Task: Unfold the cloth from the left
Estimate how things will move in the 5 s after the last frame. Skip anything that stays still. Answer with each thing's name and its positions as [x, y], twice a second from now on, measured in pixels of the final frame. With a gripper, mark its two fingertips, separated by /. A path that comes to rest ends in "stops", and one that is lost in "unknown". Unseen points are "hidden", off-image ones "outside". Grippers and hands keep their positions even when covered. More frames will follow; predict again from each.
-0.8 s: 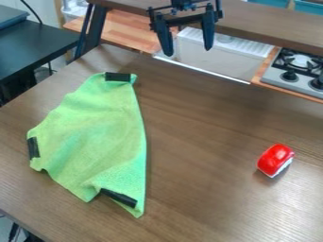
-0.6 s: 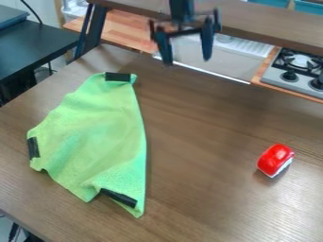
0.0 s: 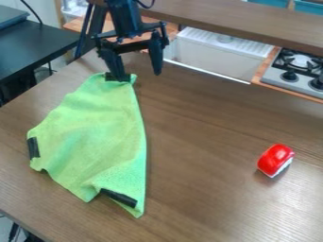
black robot gripper: [123, 81]/[157, 74] [76, 108]/[112, 101] [42, 133]/[80, 126] [25, 145]/[64, 137] [21, 152]/[59, 142] [12, 156]/[50, 146] [9, 159]/[47, 150] [15, 154]/[47, 146] [27, 143]/[48, 138] [38, 133]/[49, 129] [68, 122]/[74, 120]

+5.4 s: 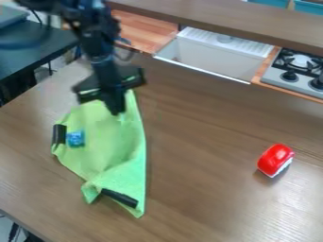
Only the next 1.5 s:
green cloth with black tape: [106, 145] [119, 139] [134, 139] [146, 142]
black robot gripper: [116, 114]/[122, 112] [171, 110]/[177, 109] [203, 111]/[209, 110] [225, 113]/[231, 111]

